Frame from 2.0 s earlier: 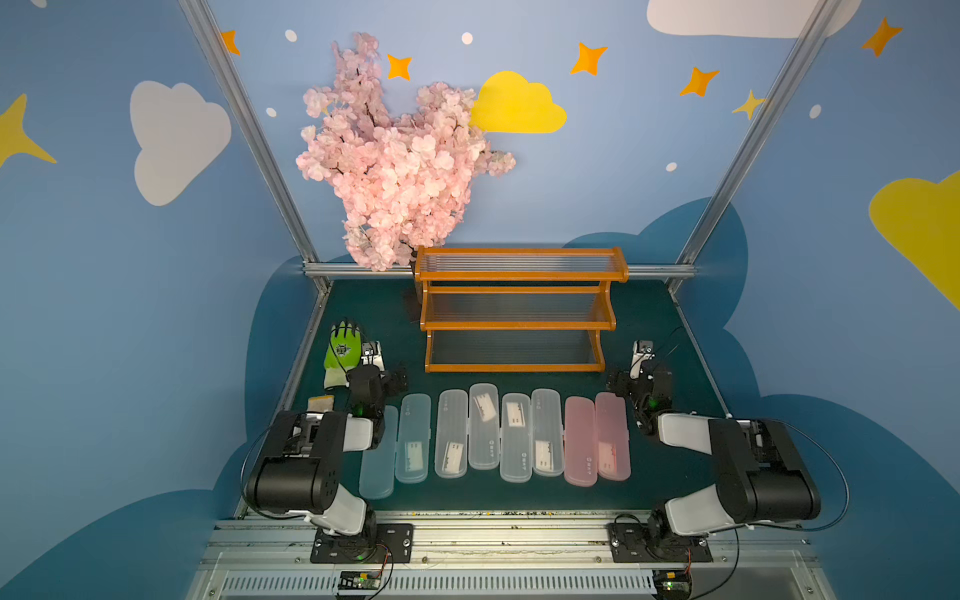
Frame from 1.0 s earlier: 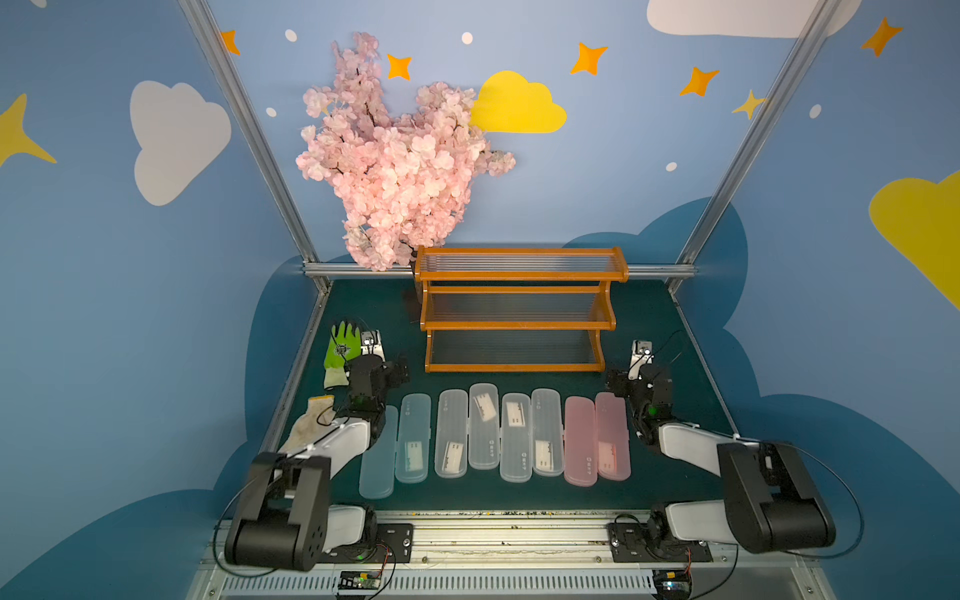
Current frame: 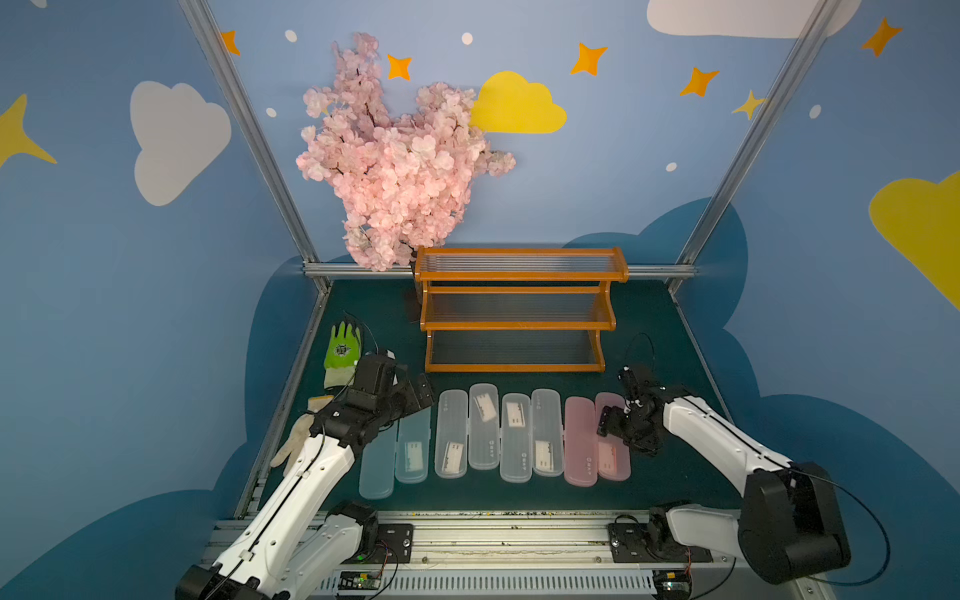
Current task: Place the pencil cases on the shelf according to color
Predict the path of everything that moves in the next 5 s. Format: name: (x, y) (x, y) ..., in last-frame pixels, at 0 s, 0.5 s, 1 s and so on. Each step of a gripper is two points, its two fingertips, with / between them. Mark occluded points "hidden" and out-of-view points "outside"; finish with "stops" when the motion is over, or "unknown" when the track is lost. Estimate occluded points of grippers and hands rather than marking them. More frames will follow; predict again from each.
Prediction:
pink pencil case with label: (612, 436) (615, 436) (615, 436) (615, 436) (621, 435) (617, 436) (615, 439) (615, 441) (595, 393) (603, 300) (597, 265)
robot's left gripper: (400, 400)/(434, 385) (417, 408)/(451, 396) (419, 406)/(453, 394) (418, 409)/(453, 397) (420, 410)/(454, 399) (422, 411)/(456, 399) (423, 411)/(457, 400) (424, 408)/(458, 397) (426, 386)/(460, 376) (430, 377)/(464, 366) (410, 377)/(446, 367)
robot's right gripper: (601, 432)/(634, 446) (608, 420)/(641, 433) (604, 417)/(638, 428) (599, 437)/(634, 448) (605, 439)/(640, 450) (601, 443)/(631, 453) (594, 455)/(632, 467) (597, 459)/(628, 468) (582, 419)/(613, 421) (584, 331)/(616, 331) (578, 290)/(608, 291)

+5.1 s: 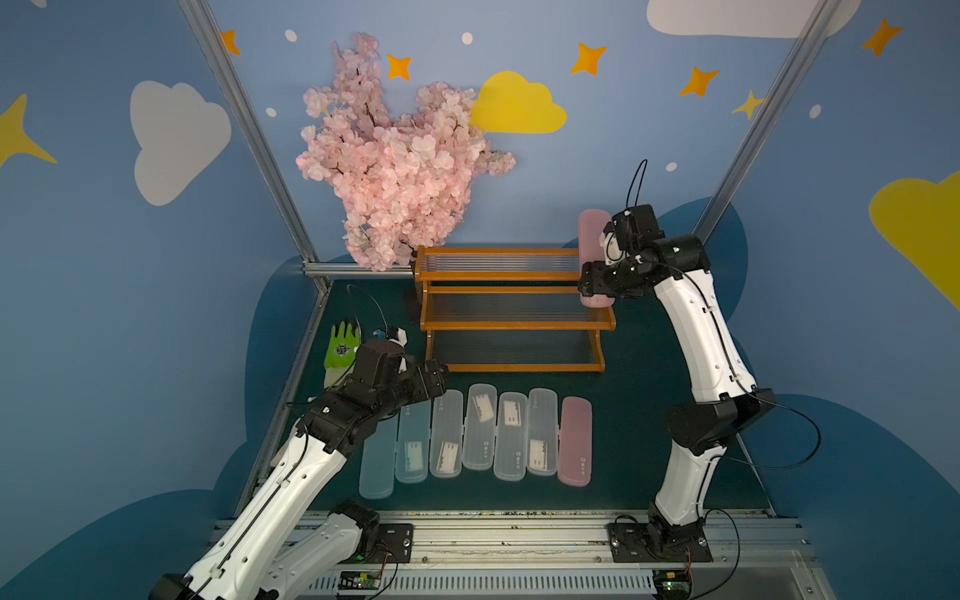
robot's left gripper: (409, 379)/(446, 368) (410, 385)/(446, 375) (410, 385)/(445, 374) (406, 385)/(442, 374) (409, 394)/(444, 382) (410, 395)/(444, 383) (408, 399)/(443, 387) (406, 407)/(442, 398) (400, 417)/(436, 407) (405, 427)/(440, 414) (410, 428)/(443, 413)
robot's right gripper: (581, 286)/(610, 287) (581, 287)/(613, 290) (582, 278)/(617, 282) (605, 271)/(640, 276) (597, 334)/(609, 336) (587, 308)/(598, 310) (586, 321)/(613, 326) (577, 407)/(608, 411) (563, 452)/(602, 455) (559, 469)/(598, 471) (566, 477)/(605, 477)

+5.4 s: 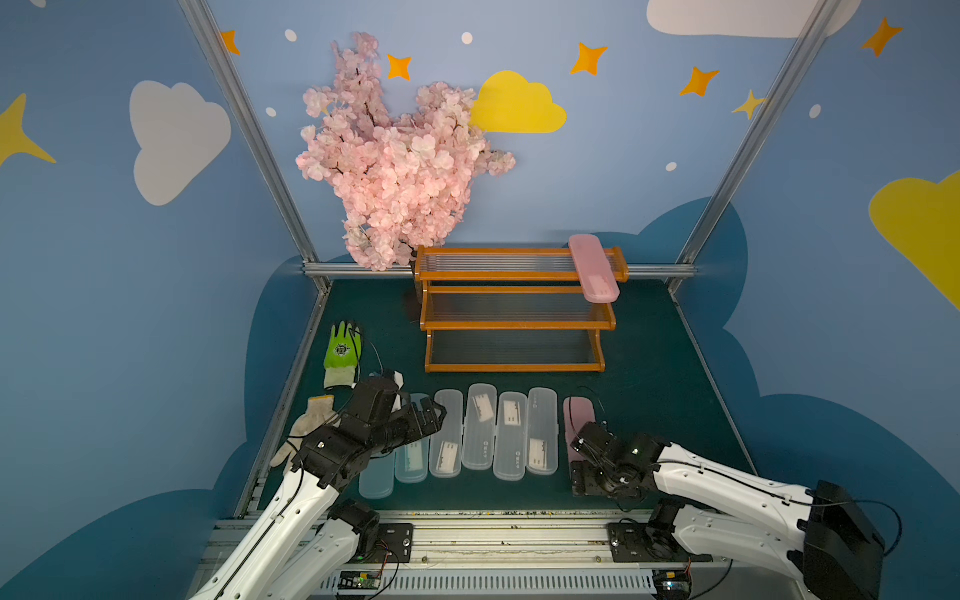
plain pink pencil case: (582, 441) (582, 441) (582, 441) (587, 438) (598, 436) (598, 436) (598, 436) (598, 436) (596, 435) (577, 416) (559, 365)
robot's left gripper: (412, 425)/(445, 411) (415, 424)/(449, 410) (421, 424)/(456, 410) (423, 420)/(457, 407) (423, 408)/(459, 397) (428, 395)/(464, 386) (431, 395)/(466, 385) (432, 399)/(467, 390) (431, 401)/(467, 392) (429, 394)/(466, 385) (441, 375)/(479, 368)
robot's right gripper: (576, 484)/(615, 485) (572, 483)/(611, 485) (569, 481)/(606, 482) (574, 477)/(604, 478) (582, 466)/(609, 466) (583, 453)/(625, 459) (582, 452)/(621, 464) (577, 452)/(615, 465) (573, 457)/(608, 466) (573, 465)/(604, 467) (545, 407)/(576, 404)

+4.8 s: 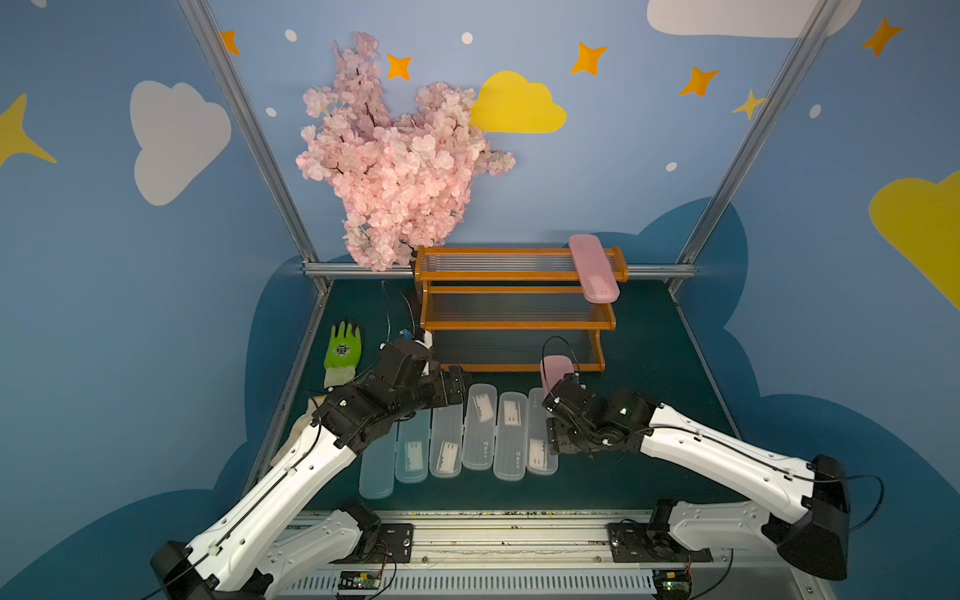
plain pink pencil case: (564, 402) (550, 309) (546, 277) (545, 265) stops
robot's left gripper: (430, 383)/(468, 376) (449, 364)/(486, 357) (450, 373)/(487, 367) (442, 393)/(478, 385) (442, 394)/(477, 386) (425, 402)/(461, 394) (423, 430)/(458, 420) stops
robot's right gripper: (551, 436)/(583, 434) (537, 345)/(568, 342) (532, 295)/(561, 294) (533, 288)/(565, 288) (531, 276)/(567, 278) (561, 300)/(602, 300) (560, 423)/(595, 419) (534, 456)/(571, 453) (525, 455)/(562, 451) (550, 464)/(588, 461) (546, 474)/(584, 467)

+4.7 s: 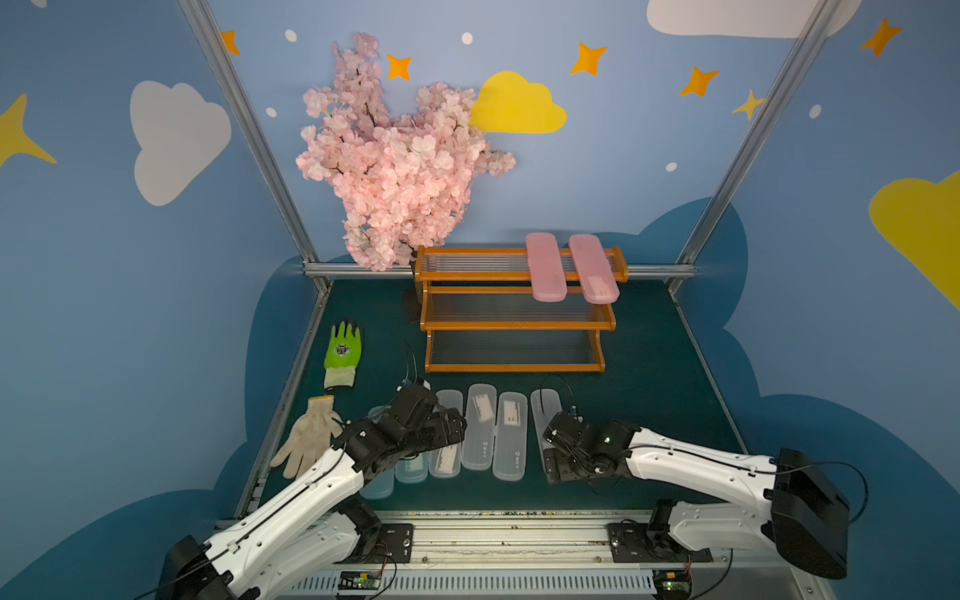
clear pencil case: (550, 432) (550, 432) (550, 432) (570, 426) (582, 394) (572, 359) (572, 327) (567, 318) stops
robot's left gripper: (430, 434)/(465, 423) (424, 433)/(459, 422) (424, 434)/(459, 423) (428, 428)/(464, 418) (444, 416)/(479, 407) (450, 406)/(485, 399) (452, 405)/(488, 399) (456, 405)/(491, 400) (456, 405)/(492, 400) (433, 411)/(469, 404) (426, 443)/(462, 433)
robot's right gripper: (550, 468)/(587, 463) (545, 472)/(582, 467) (544, 468)/(574, 466) (563, 467)/(592, 466) (573, 443)/(603, 441) (561, 399)/(590, 399) (564, 363)/(592, 365) (557, 347)/(584, 348) (553, 336)/(587, 340) (565, 354)/(601, 360) (546, 436)/(580, 441)

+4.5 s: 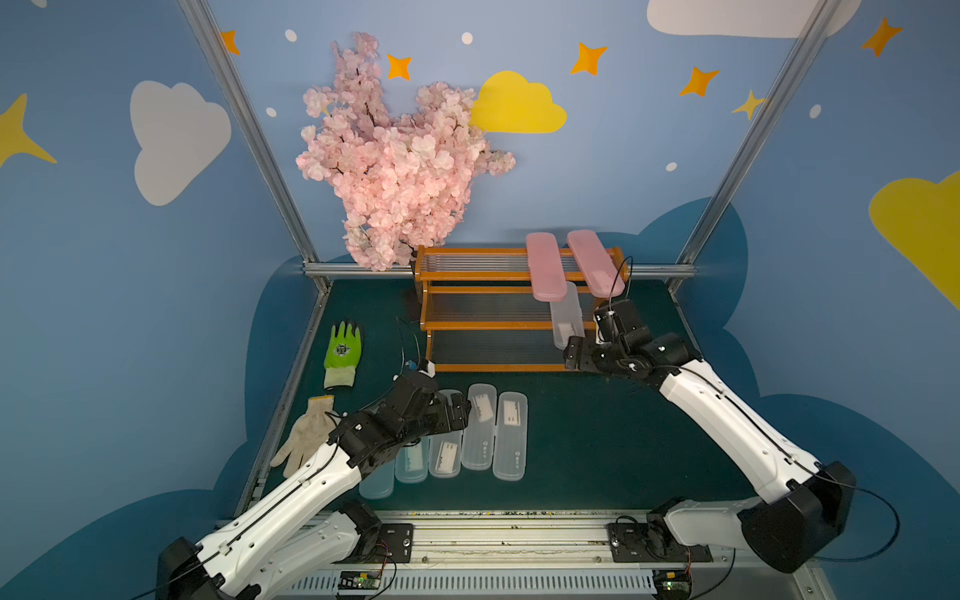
clear pencil case: (510, 436) (510, 436) (510, 436) (513, 436) (527, 435) (531, 435) (529, 435) (527, 407) (525, 369) (520, 337) (518, 327)
robot's left gripper: (433, 411)/(469, 404) (426, 443)/(462, 433) (427, 444)/(461, 432) (425, 446)/(459, 434) (426, 445)/(461, 432) (421, 445)/(457, 433) (420, 444)/(456, 432) (421, 429)/(458, 419) (426, 407)/(464, 399) (429, 405)/(467, 397) (434, 404)/(470, 397)
robot's right gripper: (565, 354)/(601, 360) (546, 436)/(580, 441) (503, 451)/(539, 449) (491, 453)/(527, 449) (532, 463)/(569, 461) (532, 474)/(568, 464) (523, 474)/(555, 463) (533, 459)/(562, 449) (516, 414)/(546, 408) (506, 374)/(535, 372) (504, 348)/(532, 347)

